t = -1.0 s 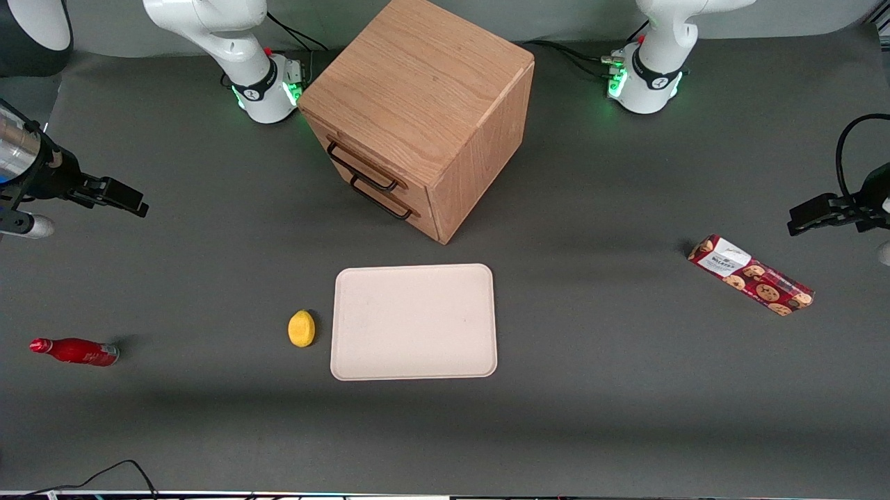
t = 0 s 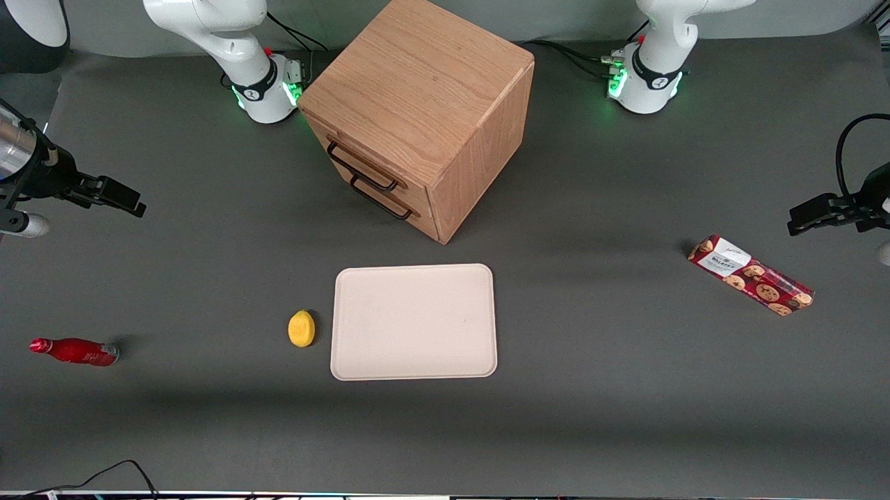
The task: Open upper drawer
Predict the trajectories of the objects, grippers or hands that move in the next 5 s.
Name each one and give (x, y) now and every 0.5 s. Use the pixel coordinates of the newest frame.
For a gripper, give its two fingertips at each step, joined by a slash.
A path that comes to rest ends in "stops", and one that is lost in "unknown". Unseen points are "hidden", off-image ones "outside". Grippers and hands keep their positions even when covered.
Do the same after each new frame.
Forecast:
gripper: (93, 204)/(141, 212) (108, 201)/(157, 207) (166, 187)/(219, 185) (230, 166)/(282, 154) (276, 145)/(326, 126) (290, 156)/(332, 127) (294, 178)/(330, 146) (322, 187)/(355, 157) (330, 194)/(361, 164) (335, 199)/(362, 167) (342, 208)/(366, 173)

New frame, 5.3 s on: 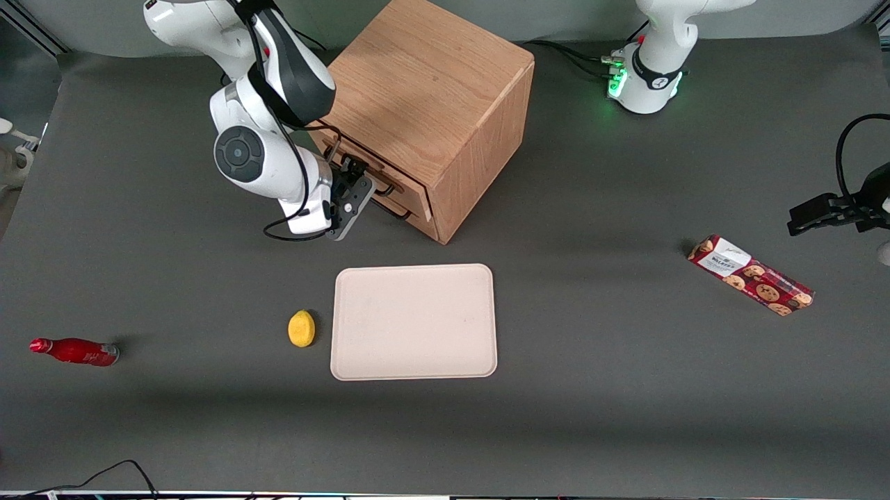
wooden upper drawer with black handle: (402, 125) (387, 145) (371, 164) (360, 178) (349, 191) (340, 202) stops
gripper: (341, 215)/(365, 180) (323, 235)/(346, 200) (302, 259)/(324, 223) (289, 278)/(310, 241) (275, 292)/(296, 254) (261, 308)/(283, 269) (258, 311)/(279, 271) (220, 269)/(252, 230) (166, 182)/(218, 165) (110, 161)/(163, 158) (57, 198)/(108, 205)

